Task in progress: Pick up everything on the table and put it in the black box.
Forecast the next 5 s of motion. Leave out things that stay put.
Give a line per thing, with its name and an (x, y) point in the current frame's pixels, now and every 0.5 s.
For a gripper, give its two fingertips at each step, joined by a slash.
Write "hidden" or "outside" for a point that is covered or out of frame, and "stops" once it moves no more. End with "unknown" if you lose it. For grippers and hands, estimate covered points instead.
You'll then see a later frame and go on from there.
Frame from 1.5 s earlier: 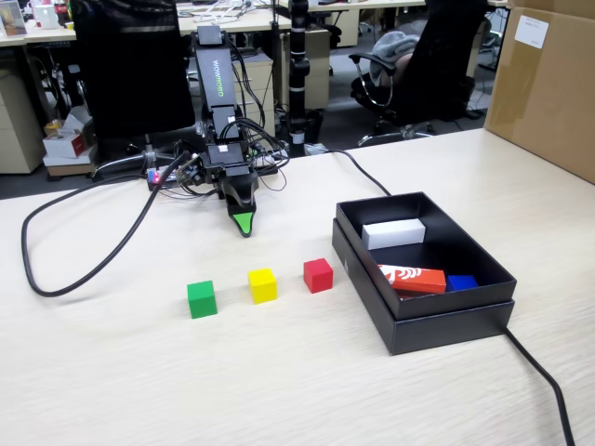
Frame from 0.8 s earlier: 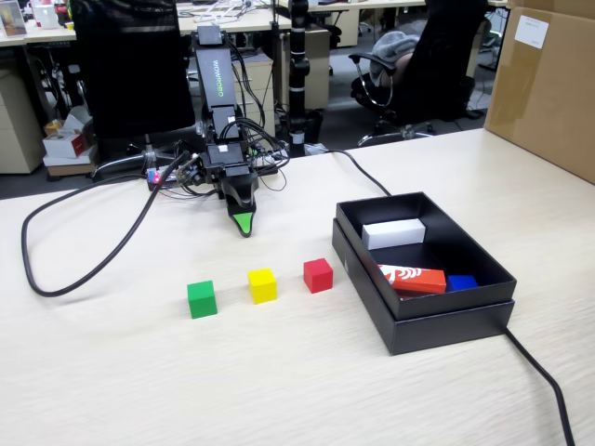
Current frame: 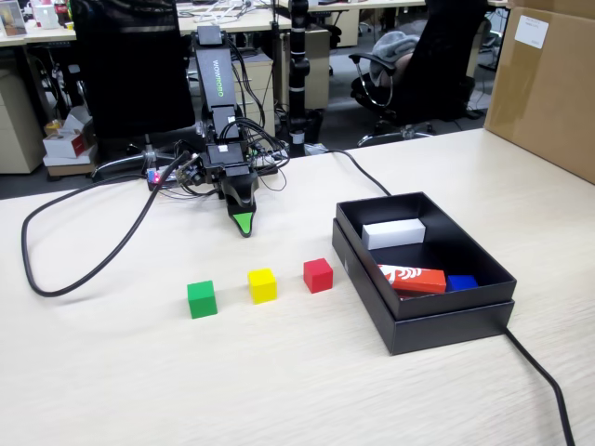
green cube: (202, 299) (202, 299) (202, 299) (202, 299) (202, 299) (202, 299) (202, 299) (202, 299) (202, 299) (199, 294) (262, 241)
black robot gripper: (246, 235)/(245, 204) (242, 226)/(240, 198) (237, 218)/(234, 192) (229, 206)/(225, 190) (209, 214)/(198, 209) (198, 267)/(190, 280) (201, 287)/(197, 307) (202, 296)/(200, 317) (202, 299)/(201, 319) (200, 298)/(197, 314) (260, 248)/(267, 257)

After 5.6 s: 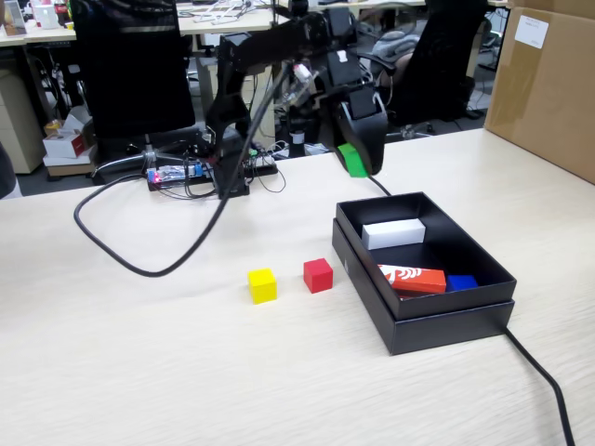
green cube: (359, 163) (369, 220) (376, 242) (383, 256) stops
yellow cube: (262, 285) (262, 285) (262, 285) (262, 285) (262, 285) (262, 285) (262, 285) (261, 285) (280, 239) (329, 186) (367, 217)
black robot gripper: (351, 173)/(374, 174) (361, 227)/(379, 232) (361, 223)/(382, 226) (337, 212)/(362, 212) (280, 235)/(299, 241) (257, 258)/(272, 268) (257, 275)/(271, 288) (258, 285)/(268, 299) (276, 243)/(288, 253) (321, 193)/(341, 198) (358, 223)/(379, 230)

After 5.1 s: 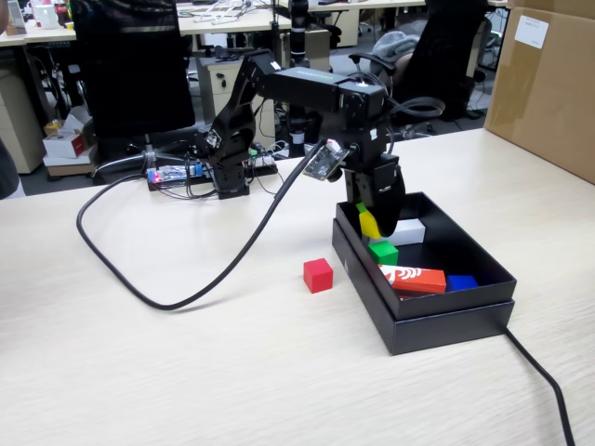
yellow cube: (375, 223) (372, 233) (377, 237) stops
red cube: (318, 275) (318, 275) (318, 275) (318, 275) (318, 275) (318, 275) (318, 272) (317, 256) (356, 183) (390, 177) (398, 214)
black robot gripper: (365, 230)/(387, 236) (362, 222)/(385, 226) (360, 182)/(386, 173) (316, 223)/(339, 232) (307, 245)/(329, 259) (308, 263)/(328, 278) (309, 274)/(326, 289) (309, 259)/(322, 273) (348, 192)/(365, 194) (382, 187)/(405, 185) (374, 206)/(397, 202)

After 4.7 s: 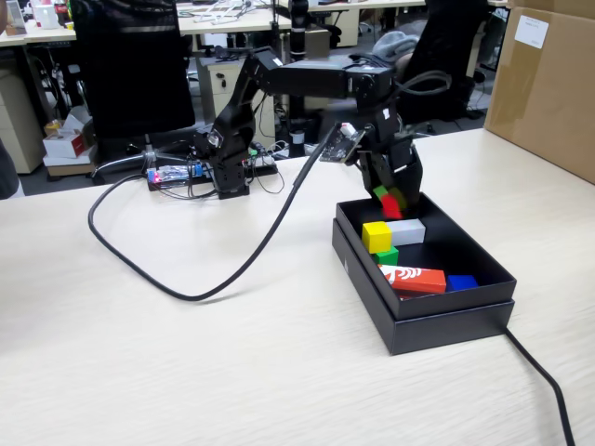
red cube: (395, 203) (400, 221) (405, 238) (407, 244) stops
black robot gripper: (389, 211)/(412, 211) (364, 203)/(387, 195) (340, 195)/(363, 180) (301, 212)/(319, 200) (261, 240)/(272, 232) (256, 241)/(264, 218) (253, 239)/(258, 212) stops

